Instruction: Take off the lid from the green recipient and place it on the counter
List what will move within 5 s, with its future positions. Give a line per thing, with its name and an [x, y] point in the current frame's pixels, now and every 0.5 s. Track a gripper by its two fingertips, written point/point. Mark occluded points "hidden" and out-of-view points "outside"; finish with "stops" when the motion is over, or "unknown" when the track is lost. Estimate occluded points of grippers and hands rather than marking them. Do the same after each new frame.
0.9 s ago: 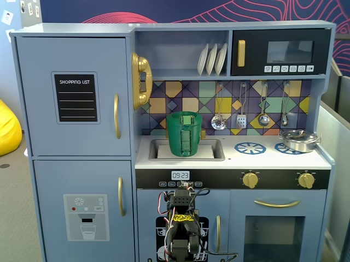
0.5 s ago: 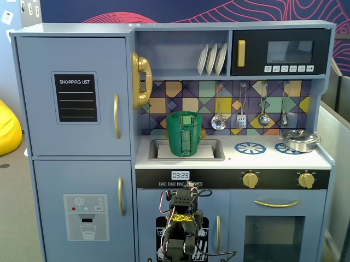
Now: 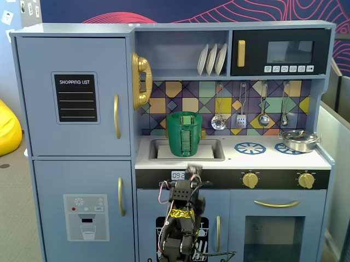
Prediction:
green round lid: [184, 117] [184, 117] [184, 117] [184, 117] [184, 117] [195, 117] [213, 115] [231, 114] [240, 132] [246, 152] [248, 153]
black robot gripper: [196, 196]/[203, 196] [178, 152]/[193, 152] [179, 139]/[193, 139] [181, 125]/[193, 125] [182, 120]/[192, 119] [192, 119]/[201, 119] [209, 117]/[217, 118] [225, 116]/[234, 117] [233, 133]/[242, 134] [238, 151]/[247, 152] [239, 153]/[249, 155]

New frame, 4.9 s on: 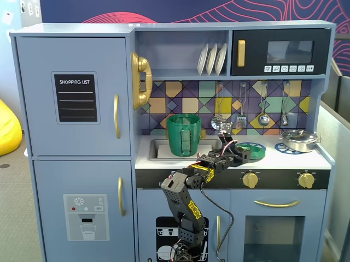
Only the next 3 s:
black robot gripper: [240, 153]/[249, 154] [237, 152]/[250, 156] [218, 162]/[228, 164] [199, 171]/[207, 172] [191, 193]/[196, 193] [184, 210]/[188, 210] [184, 212]/[188, 212]

